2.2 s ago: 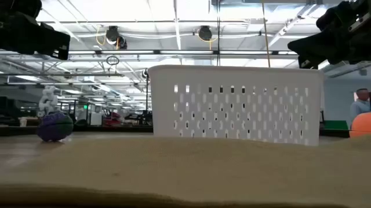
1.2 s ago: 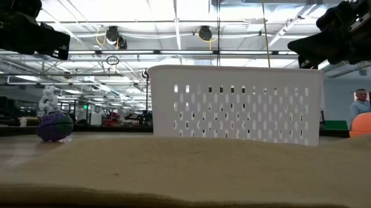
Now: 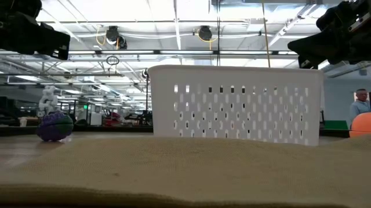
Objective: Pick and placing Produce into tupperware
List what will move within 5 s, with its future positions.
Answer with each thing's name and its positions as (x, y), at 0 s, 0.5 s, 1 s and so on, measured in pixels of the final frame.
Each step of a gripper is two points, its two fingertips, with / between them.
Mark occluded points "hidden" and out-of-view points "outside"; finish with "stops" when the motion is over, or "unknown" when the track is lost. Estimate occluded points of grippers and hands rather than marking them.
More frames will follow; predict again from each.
robot's left gripper: (69, 38)/(68, 37) (69, 38)/(68, 37) (69, 38)/(68, 37) (69, 38)/(68, 37) (69, 38)/(68, 37) (70, 31)/(69, 30) (75, 14)/(73, 13) (79, 27)/(79, 27) (80, 27)/(79, 26) (84, 30)/(83, 29) (84, 30)/(83, 29)
robot's right gripper: (288, 46)/(288, 46) (288, 46)/(288, 46) (288, 46)/(288, 46) (288, 46)/(288, 46) (288, 46)/(288, 46) (288, 45)/(288, 45) (288, 44)/(288, 44) (288, 46)/(288, 46) (289, 45)/(289, 45) (285, 38)/(285, 38) (291, 41)/(291, 41)

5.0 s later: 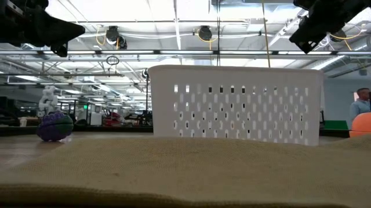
robot's right gripper: (291, 41)/(291, 41) (317, 37)/(317, 37) (330, 41)/(330, 41) (344, 46)/(344, 46) (341, 44)/(341, 44) (351, 45)/(338, 56) (360, 67)/(335, 86) outside/(342, 110) outside/(355, 131) outside/(354, 143) outside/(354, 149)

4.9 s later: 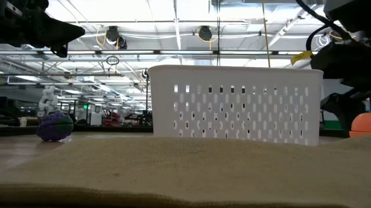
orange toy fruit: (368, 131) (366, 131) (367, 128) (352, 90) (289, 49) (248, 61) (242, 89) (238, 111) (238, 112) (242, 118) (245, 125)
robot's left gripper: (84, 31)/(83, 30) (84, 31)/(83, 30) (84, 31)/(83, 30) (84, 31)/(83, 30) (84, 31)/(83, 30) (84, 32)/(83, 31) (83, 39)/(82, 37) (82, 44)/(81, 43) stops
robot's right gripper: outside/(354, 149) outside/(348, 147) outside/(355, 146) outside/(338, 111) (286, 36)/(263, 47) (249, 74)/(227, 79) (250, 98)/(224, 101) (253, 120)/(226, 121) (255, 120)/(228, 122) (258, 120)/(229, 123) (256, 51)/(230, 63)

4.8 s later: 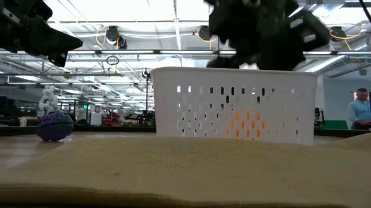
robot's left gripper: (82, 43)/(81, 42) (81, 50)/(80, 49) (87, 32)/(86, 31) (82, 62)/(79, 60) (88, 85)/(76, 82) (80, 99)/(56, 96) (69, 122)/(37, 123) (77, 122)/(50, 124) (72, 133)/(42, 135) (68, 143)/(38, 147) (66, 142)/(49, 144)
robot's right gripper: (256, 97)/(227, 104) (268, 31)/(257, 39) (275, 69)/(274, 70) (279, 74)/(278, 75) (284, 75)/(283, 75) (287, 81)/(286, 81) stops

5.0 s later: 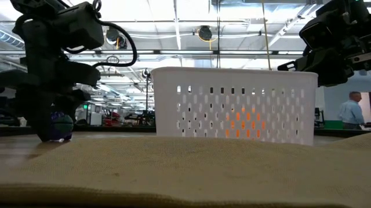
purple toy grapes: (56, 126) (72, 108) (94, 81) (115, 54) (160, 50) (198, 54) (204, 69) (205, 69) (207, 77) (208, 84) (205, 102)
robot's left gripper: (66, 142)/(49, 144) (84, 121)/(68, 120) (97, 100)/(87, 96) (126, 70)/(122, 59) (165, 62)/(161, 46) (212, 70)/(208, 53) (215, 84)/(207, 71) (218, 87)/(207, 79) (224, 84)/(213, 78) (228, 84)/(215, 77) (225, 115)/(211, 111)

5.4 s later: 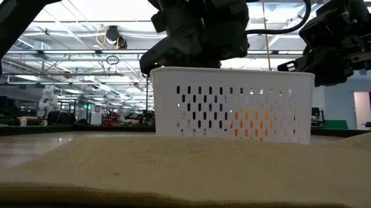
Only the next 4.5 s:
robot's left gripper: (223, 123)/(208, 121) (223, 123)/(205, 120) (223, 98)/(205, 91) (199, 61)/(194, 58) outside (167, 2)/(167, 2) (142, 43)/(142, 43) (137, 58)/(137, 57) stops
robot's right gripper: (287, 82)/(286, 83) (287, 83)/(287, 83) (287, 83)/(287, 83) (288, 85)/(288, 85) (285, 72)/(284, 72) (291, 55)/(291, 55) (288, 65)/(288, 65) (287, 74)/(287, 74) (266, 77)/(266, 77) (257, 75)/(257, 75)

